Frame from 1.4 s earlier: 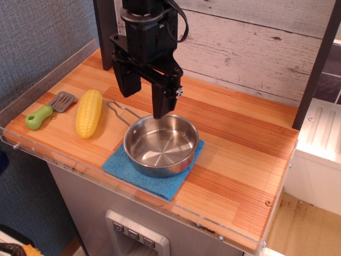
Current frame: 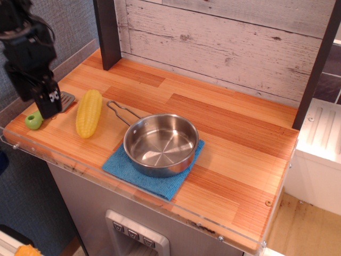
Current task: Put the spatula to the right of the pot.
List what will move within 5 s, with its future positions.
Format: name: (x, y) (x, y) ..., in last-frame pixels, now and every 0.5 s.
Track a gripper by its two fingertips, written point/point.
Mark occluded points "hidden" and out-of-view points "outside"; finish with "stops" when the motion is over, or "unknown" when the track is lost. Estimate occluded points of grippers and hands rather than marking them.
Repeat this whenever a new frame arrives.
green-handled gray spatula: (50, 110) (50, 110) (50, 110) (50, 110) (50, 114) (48, 95) (123, 99) (218, 113) (260, 134) (253, 158) (235, 175)
black robot gripper: (28, 100)/(50, 116) (29, 104)/(50, 120) (28, 102)/(48, 118) (29, 115)/(48, 129) (31, 123)/(46, 133) (28, 105)/(42, 113) (104, 114)/(120, 123) (200, 136)/(219, 145) (241, 159)/(263, 169) (234, 178)/(257, 189) (214, 189)/(241, 202)

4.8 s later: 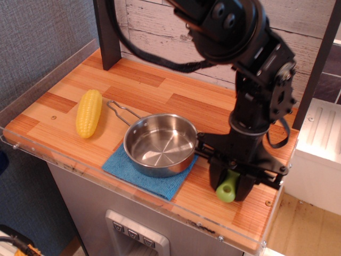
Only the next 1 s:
green-handled gray spatula: (235, 172) (234, 178) (234, 180)
black robot gripper: (217, 188)/(239, 199) (209, 190)/(244, 208) (211, 154)/(257, 174)

